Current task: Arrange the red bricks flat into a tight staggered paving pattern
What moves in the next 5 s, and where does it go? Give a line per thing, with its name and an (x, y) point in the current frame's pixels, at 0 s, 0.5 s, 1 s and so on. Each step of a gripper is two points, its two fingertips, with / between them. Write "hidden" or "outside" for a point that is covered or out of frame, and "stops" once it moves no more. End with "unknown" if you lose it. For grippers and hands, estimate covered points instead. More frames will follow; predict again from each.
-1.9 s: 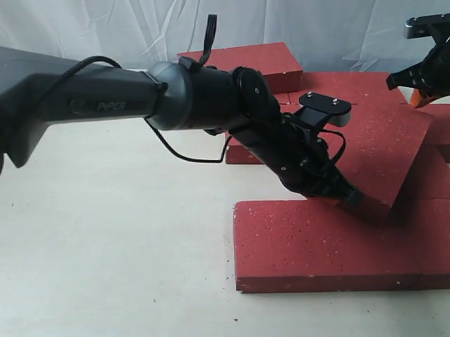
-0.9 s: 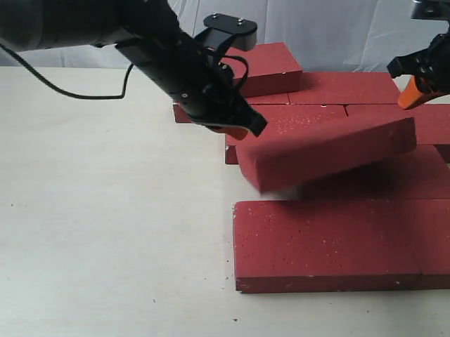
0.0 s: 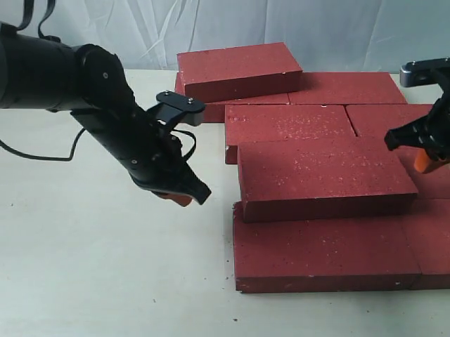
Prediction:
red brick: (325, 178) (321, 178) (289, 167) (228, 150) (163, 150) (132, 163) (136, 168) (139, 172) (141, 181) stops
robot's left gripper: (191, 205)/(192, 206) (231, 202)/(232, 202) (222, 188)/(222, 188) (145, 173)/(145, 173) (75, 167)/(75, 167) (57, 173)/(57, 173) (62, 184)/(62, 185) (61, 186)/(62, 186) (58, 179)/(58, 179) (49, 168)/(50, 168) (60, 173)/(61, 173)
robot's right gripper: (420, 169)/(420, 169) (401, 171)/(401, 171) (377, 161)/(377, 161) (302, 139)/(302, 139) (233, 150)/(233, 150) (207, 178)/(207, 178) (212, 184)/(212, 184) (219, 180)/(219, 180) (233, 172)/(233, 172) (162, 170)/(162, 170) (176, 177)/(176, 177)

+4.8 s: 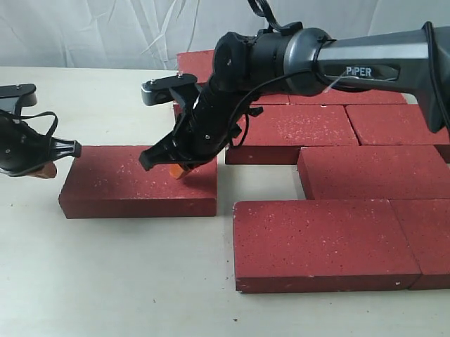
red brick: (141, 181) (143, 182) (148, 183) (155, 184) (156, 185) (156, 185) (156, 185) (156, 185) (159, 184) stops
robot's left gripper: (55, 174)/(55, 174) (66, 171)/(67, 171) (69, 174)/(70, 174) (72, 174)/(72, 174) (87, 188)/(87, 188) (90, 192)/(91, 192) (90, 192)/(91, 192) (90, 192)/(91, 192) (91, 191)/(91, 191) (82, 172)/(82, 172) (90, 169)/(90, 169)
robot's right gripper: (173, 175)/(173, 175) (188, 182)/(188, 182) (194, 185)/(194, 185) (202, 185)/(202, 185) (216, 181)/(216, 181) (226, 175)/(226, 175) (200, 202)/(200, 202) (200, 226)/(200, 226) (210, 218)/(210, 218) (211, 149)/(211, 149) (225, 149)/(225, 149)

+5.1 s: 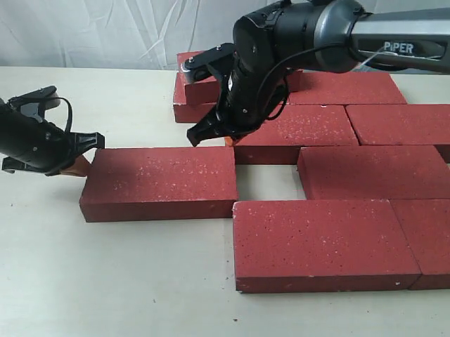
red brick: (160, 184) (184, 186) (212, 183) (221, 183) (229, 182) (234, 182) stops
robot's left gripper: (91, 172)/(91, 172) (116, 179)/(116, 179) (142, 173)/(142, 173) (152, 169)/(153, 169) (165, 172)/(165, 172) (170, 174)/(170, 174) (173, 174)/(173, 174) (166, 177)/(167, 177) (160, 181)/(160, 181) (160, 182)/(160, 182) (164, 189)/(164, 189)
robot's right gripper: (231, 141)/(231, 141) (329, 166)/(329, 166) (351, 151)/(351, 151) (346, 149)/(346, 149) (346, 149)/(346, 149) (346, 148)/(346, 148) (345, 147)/(345, 147) (345, 147)/(345, 147) (345, 147)/(345, 147) (345, 150)/(345, 150) (342, 145)/(342, 145)

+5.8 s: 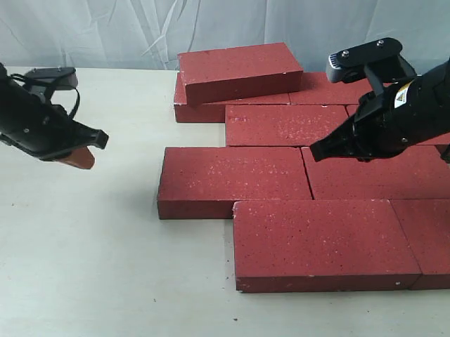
red brick: (238, 73) (238, 73) (238, 73) (239, 73) (240, 72) (238, 66) (235, 78) (234, 89) (227, 80) (186, 74) (116, 91)
robot's left gripper: (92, 165)/(92, 165) (97, 92)/(97, 92) (137, 43)/(138, 43) (166, 64)/(166, 64) (180, 69)/(180, 69) (181, 68)/(181, 68) (146, 47)/(147, 47) (162, 99)/(162, 99) (171, 92)/(172, 92) (129, 70)/(129, 70) (37, 106)/(37, 106)
robot's right gripper: (339, 152)/(339, 152) (301, 101)/(301, 101) (303, 33)/(303, 33) (301, 60)/(301, 60) (299, 72)/(299, 72) (299, 64)/(299, 64) (282, 50)/(282, 50) (304, 82)/(304, 82) (292, 85)/(292, 85) (261, 69)/(261, 69) (170, 88)/(170, 88)

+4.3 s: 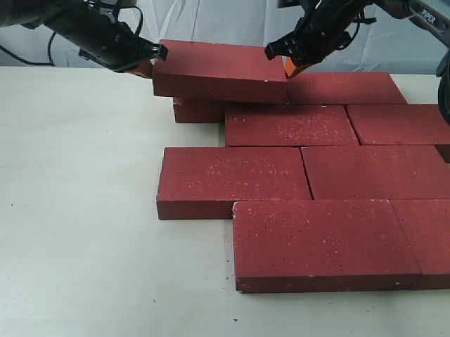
red brick: (221, 72) (134, 79) (90, 109) (95, 120) (99, 128) (102, 131) (103, 130) (104, 133) (104, 139) stops
robot's left gripper: (154, 73)/(155, 73) (67, 82)/(68, 82) (23, 117)/(23, 117) (28, 130)/(28, 130) (25, 128)/(25, 128) (26, 128)/(26, 128) (40, 128)/(40, 128) (42, 129)/(42, 129) (42, 130)/(43, 130) (28, 129)/(28, 129) (48, 125)/(48, 125)
robot's right gripper: (282, 73)/(282, 73) (201, 81)/(201, 81) (157, 108)/(157, 108) (161, 116)/(161, 116) (175, 124)/(175, 124) (132, 121)/(132, 121) (139, 123)/(139, 123) (142, 131)/(142, 131) (143, 133)/(143, 133) (163, 100)/(163, 100) (208, 90)/(208, 90)

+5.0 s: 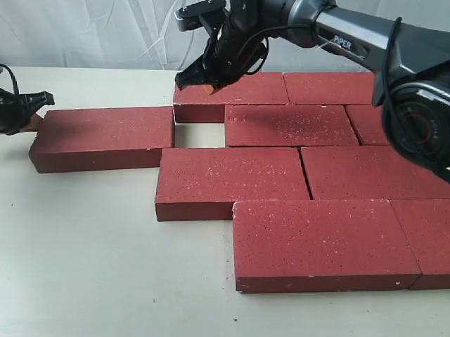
red brick: (104, 139) (130, 138) (144, 137) (155, 136) (160, 136) stops
robot's left gripper: (48, 125)/(48, 125) (73, 126)/(73, 126) (88, 123)/(89, 123) (107, 124)/(107, 124) (107, 123)/(108, 123) (95, 118)/(95, 118) (61, 103)/(61, 103) (73, 89)/(73, 89) outside outside outside
robot's right gripper: (208, 90)/(208, 90) (231, 112)/(231, 112) (232, 117)/(232, 117) (234, 120)/(234, 120) (234, 120)/(234, 120) (234, 120)/(234, 120) (255, 106)/(255, 106) (328, 112)/(328, 112) outside outside outside

